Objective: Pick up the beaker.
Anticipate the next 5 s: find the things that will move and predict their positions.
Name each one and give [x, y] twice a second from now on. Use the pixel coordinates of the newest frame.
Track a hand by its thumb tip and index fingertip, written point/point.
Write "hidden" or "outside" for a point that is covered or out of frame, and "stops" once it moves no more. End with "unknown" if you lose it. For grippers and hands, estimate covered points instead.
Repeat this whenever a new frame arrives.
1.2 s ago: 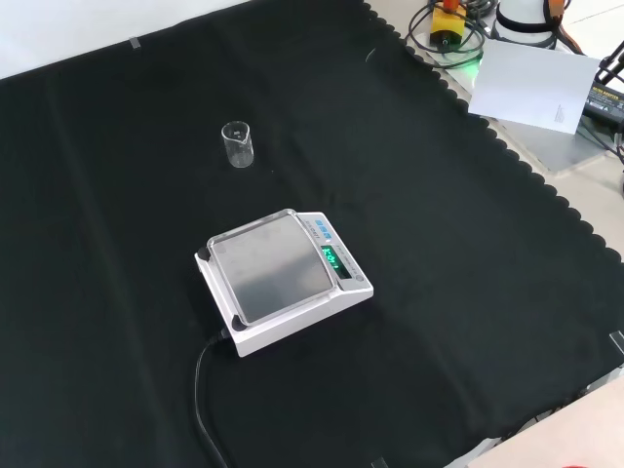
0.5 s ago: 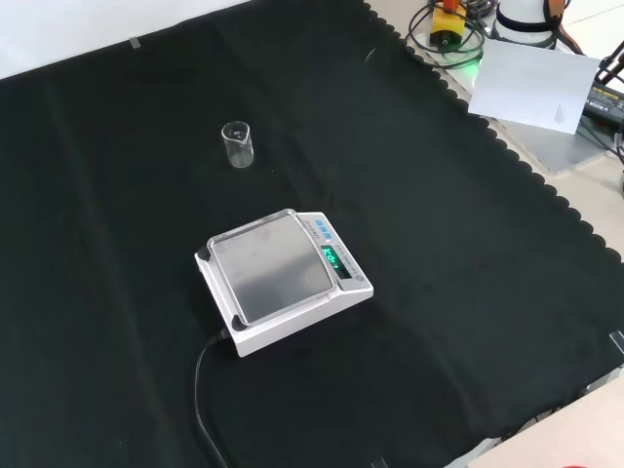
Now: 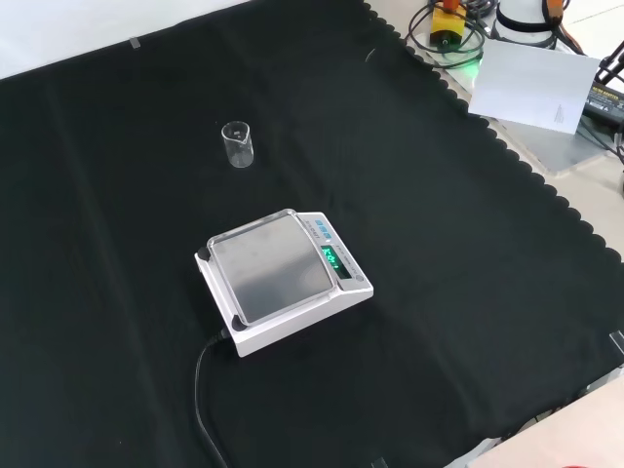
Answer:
white five-fingered robot hand: outside outside [309, 47]/[255, 24] [296, 82]/[234, 63] [282, 118]/[211, 105] [275, 124]/[208, 114] [273, 127]/[210, 121] [279, 130]/[211, 124] [285, 133]/[213, 128] [284, 137]/[214, 133] [274, 141]/[222, 141]

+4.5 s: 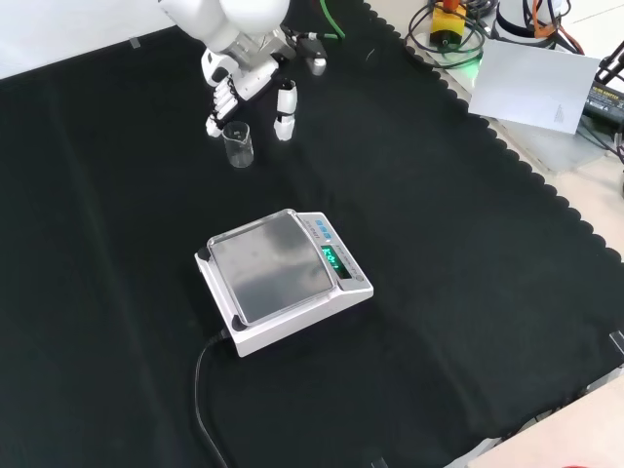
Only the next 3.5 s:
clear glass beaker: [238, 144] [242, 144] [246, 143] [246, 140] [246, 135] [246, 125] [245, 110] [245, 92]
white five-fingered robot hand: [284, 137]/[214, 133] [274, 141]/[222, 141] [265, 145]/[230, 150] [263, 141]/[230, 145] [261, 136]/[230, 139] [262, 126]/[230, 131] [263, 111]/[230, 117] [263, 93]/[230, 98]

